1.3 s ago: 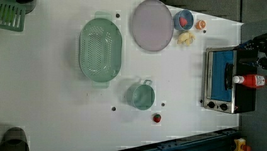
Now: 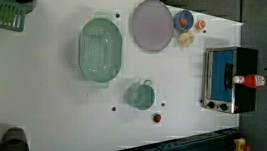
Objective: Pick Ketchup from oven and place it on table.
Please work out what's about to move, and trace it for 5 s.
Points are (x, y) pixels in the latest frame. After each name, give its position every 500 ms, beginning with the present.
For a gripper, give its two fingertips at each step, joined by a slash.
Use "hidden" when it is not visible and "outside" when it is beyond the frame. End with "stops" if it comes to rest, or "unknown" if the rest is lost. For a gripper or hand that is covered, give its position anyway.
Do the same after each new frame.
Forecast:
black robot gripper: outside outside outside (257, 69)/(258, 83) (258, 71)/(260, 82) (252, 60)/(254, 72) (223, 51)/(229, 63) (192, 66)/(199, 75) (182, 69)/(189, 77) (175, 68)/(183, 79) (198, 51)/(206, 66)

